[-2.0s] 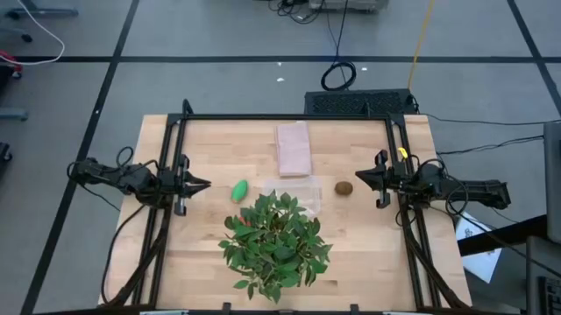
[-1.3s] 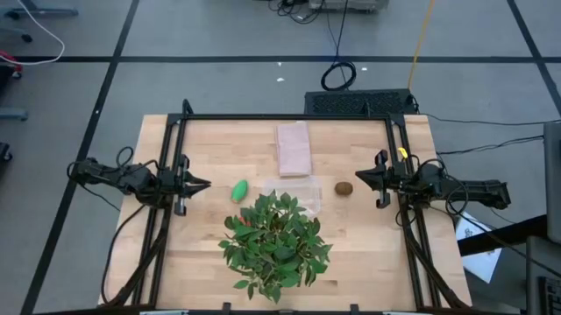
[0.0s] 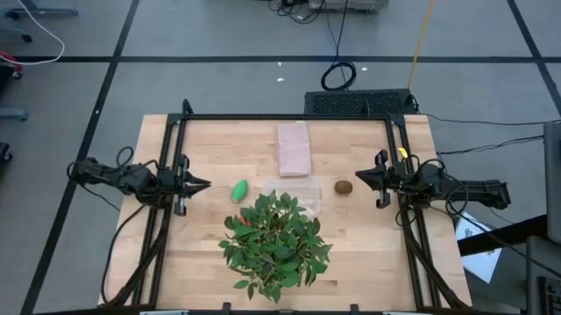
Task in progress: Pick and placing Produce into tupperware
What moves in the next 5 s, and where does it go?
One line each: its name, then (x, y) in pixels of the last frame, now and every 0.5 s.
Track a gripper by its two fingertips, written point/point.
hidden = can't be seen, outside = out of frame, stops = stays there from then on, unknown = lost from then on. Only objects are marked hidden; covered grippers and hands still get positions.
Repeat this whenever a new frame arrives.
robot's left gripper: (211, 183)/(210, 186) (211, 183)/(210, 186) (211, 183)/(210, 186) (210, 183)/(210, 186) (210, 183)/(210, 186) (210, 183)/(210, 185) (204, 180)/(204, 182) (206, 173)/(206, 175) (211, 168)/(211, 171) (212, 166)/(212, 169) (214, 157)/(219, 167)

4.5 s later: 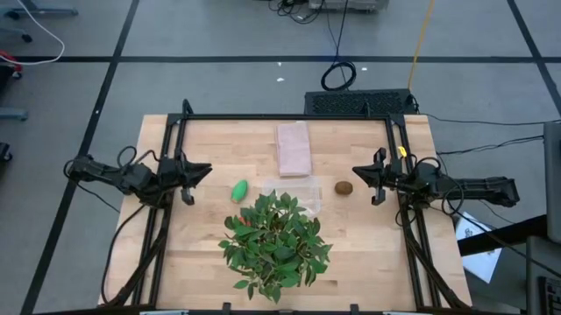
robot's left gripper: (212, 166)/(212, 169) (214, 157)/(219, 167) (221, 159)/(228, 170) (231, 169)/(239, 177) (234, 172)/(242, 179) (242, 171)/(248, 181) (244, 178)/(251, 187) (237, 183)/(247, 196) stops

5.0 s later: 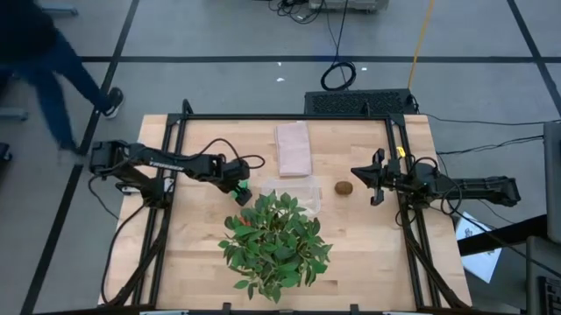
green toy vegetable: (239, 190) (239, 190) (241, 188) (240, 176) (233, 166) (228, 166) (226, 170) (222, 175) stops
robot's left gripper: (235, 184)/(247, 197) (235, 187)/(245, 199) (238, 188)/(243, 195) (240, 174)/(245, 184) (236, 161)/(239, 173) (232, 159)/(233, 173) (233, 164)/(234, 178) (230, 169)/(229, 184) (231, 175)/(230, 189) stops

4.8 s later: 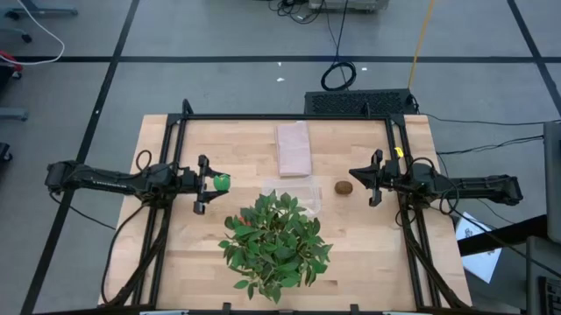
green toy vegetable: (222, 182) (222, 173) (239, 176) (256, 180) (273, 183) (281, 177) (284, 174) (293, 178) (297, 183) (293, 187) (289, 191)
robot's left gripper: (230, 178)/(229, 191) (229, 169)/(230, 181) (241, 168)/(243, 181) (262, 176)/(261, 189) (280, 178)/(278, 191) (288, 175)/(286, 187) (290, 172)/(288, 185) (297, 177)/(295, 189) (301, 184)/(300, 195) (293, 186)/(293, 197) (286, 188)/(284, 199)

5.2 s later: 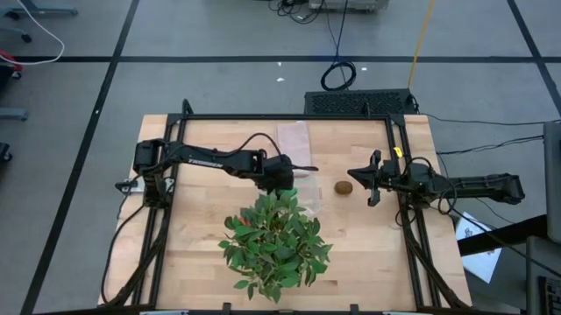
green toy vegetable: (288, 192) (286, 193) (285, 193) (285, 192) hidden hidden hidden hidden hidden (298, 196) (299, 195)

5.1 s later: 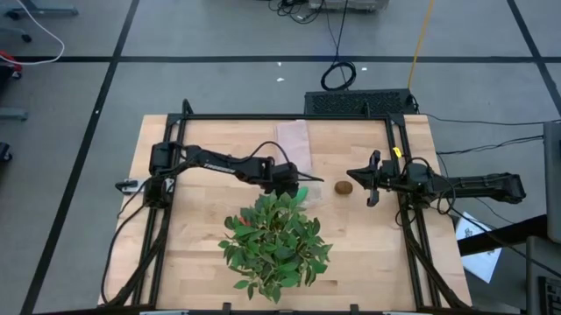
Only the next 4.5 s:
green toy vegetable: (299, 195) (299, 198) (299, 200) (303, 202) (309, 205) stops
clear plastic container: (293, 191) (294, 192) (294, 194) (296, 197) (298, 200) stops
robot's left gripper: (291, 190)/(285, 205) (294, 193)/(285, 207) (296, 195)/(285, 208) (304, 195)/(293, 209) (306, 191)/(296, 206) (289, 163)/(283, 180) (273, 162)/(272, 168) (260, 161)/(260, 161) (245, 162)/(245, 162) (232, 163)/(232, 163)

